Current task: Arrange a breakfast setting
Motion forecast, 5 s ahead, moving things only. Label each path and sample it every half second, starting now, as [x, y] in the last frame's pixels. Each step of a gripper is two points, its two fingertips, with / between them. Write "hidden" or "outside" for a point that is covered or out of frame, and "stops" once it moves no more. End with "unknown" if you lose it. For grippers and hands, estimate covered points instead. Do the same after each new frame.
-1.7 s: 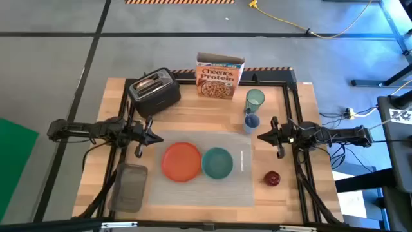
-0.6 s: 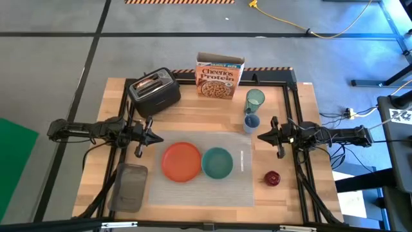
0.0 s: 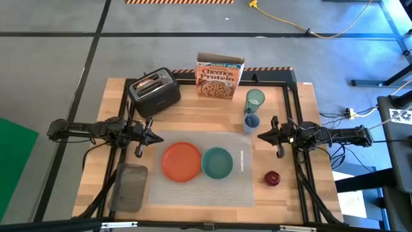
orange Cheerios cereal box: [218, 77] [218, 77] [218, 77] [218, 77] [218, 77] [218, 77] [218, 77] [218, 77] [218, 75] [215, 79] [212, 83]
robot's left gripper: [164, 141]/[164, 141] [164, 141]/[164, 141] [164, 137]/[164, 137] [156, 126]/[156, 126] [149, 115]/[149, 115] [168, 115]/[169, 118] [176, 93]/[181, 101] [179, 83]/[186, 90] [177, 80]/[184, 88] [179, 82]/[185, 91] [186, 84]/[189, 96]
robot's right gripper: [258, 136]/[258, 136] [262, 118]/[262, 118] [262, 118]/[262, 118] [272, 108]/[270, 107] [264, 103]/[265, 100] [249, 83]/[253, 80] [246, 69]/[252, 62] [235, 73]/[241, 64] [233, 73]/[234, 70] [236, 63]/[236, 63] [240, 68]/[240, 68]

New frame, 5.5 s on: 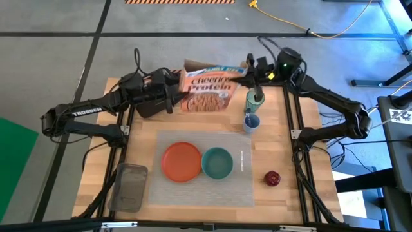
orange Cheerios cereal box: [209, 87] [208, 90] [207, 95] [204, 104] [201, 118] [196, 130] [188, 131] [193, 128] [196, 127] stops
robot's left gripper: [185, 79]/[189, 91] [193, 93]/[194, 106] [194, 99]/[194, 106] [186, 106]/[186, 111] [180, 112]/[179, 116] [186, 116]/[185, 120] [180, 121]/[177, 124] [187, 116]/[184, 117] [192, 115]/[189, 116] [194, 115]/[191, 116] [195, 115]/[192, 115]
robot's right gripper: [232, 78]/[232, 78] [230, 82]/[230, 82] [228, 83]/[228, 81] [244, 76]/[246, 68] [253, 83]/[257, 75] [259, 88]/[263, 80] [261, 90]/[265, 83] [259, 91]/[262, 84] stops

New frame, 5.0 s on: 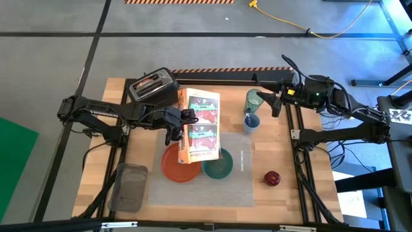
orange Cheerios cereal box: [199, 126] [200, 126] [201, 126] [201, 126] [202, 125] [202, 125] [202, 124] [201, 124] [201, 124] [202, 128] [204, 132]

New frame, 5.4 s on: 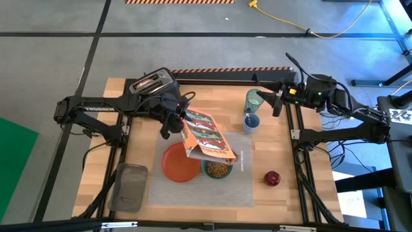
orange Cheerios cereal box: [206, 136] [215, 129] [214, 94] [215, 88] [218, 91] [215, 91] [213, 88] [211, 88] [213, 89] stops
robot's left gripper: [192, 121]/[190, 124] [197, 121]/[195, 126] [201, 94]/[200, 98] [201, 90]/[200, 94] [204, 95]/[204, 99] [200, 78]/[199, 90] [202, 76]/[204, 87] [203, 74]/[205, 83] [204, 75]/[206, 84] [206, 70]/[208, 80] [208, 73]/[210, 83]
robot's right gripper: [257, 91]/[260, 85] [257, 90]/[259, 82] [257, 94]/[257, 83] [235, 90]/[236, 77] [231, 87]/[232, 86] [228, 89]/[228, 89] [222, 83]/[222, 83] [221, 83]/[221, 82] [222, 82]/[224, 77] [225, 86]/[228, 80] [227, 84]/[231, 76]

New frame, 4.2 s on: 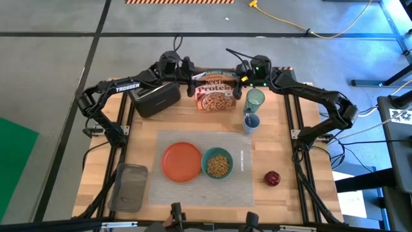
robot's left gripper: [205, 73]/[207, 82] [207, 72]/[209, 82] [206, 68]/[208, 78] [202, 64]/[204, 75] [196, 85]/[196, 98] [201, 155]/[198, 167] [200, 133]/[203, 141] [162, 91]/[170, 97] [148, 78]/[153, 83] [142, 79]/[146, 82] [142, 79]/[145, 82]
robot's right gripper: [223, 82]/[225, 78] [226, 85]/[229, 78] [228, 83]/[232, 73] [234, 74]/[239, 65] [244, 72]/[248, 63] [241, 86]/[243, 76] [241, 107]/[243, 102] [243, 106]/[244, 102] [243, 106]/[245, 103] [245, 104]/[246, 101] [245, 102]/[247, 99]

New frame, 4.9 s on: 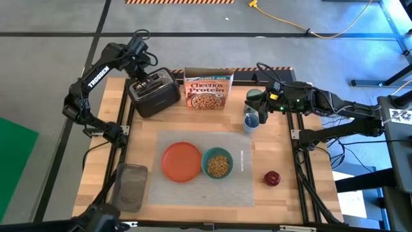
bagel half: [147, 84] [147, 84] [147, 84] [145, 78] [148, 79] [164, 109] [181, 146] [178, 153] [176, 156] stops
robot's left gripper: [142, 79]/[145, 82] [141, 83]/[145, 86] [144, 81]/[145, 83] [141, 77]/[142, 78] [140, 69]/[141, 71] [157, 104]/[157, 106] [176, 141]/[177, 143] [174, 151]/[175, 153] [173, 146]/[175, 150] [188, 129]/[190, 136] [190, 119]/[193, 126]
robot's right gripper: [245, 102]/[247, 99] [245, 102]/[247, 99] [245, 101]/[247, 99] [245, 101]/[247, 98] [245, 100]/[248, 97] [242, 101]/[244, 98] [242, 102]/[244, 99] [242, 102]/[244, 99] [243, 100]/[246, 97] [253, 104]/[259, 100] [265, 133]/[271, 131]

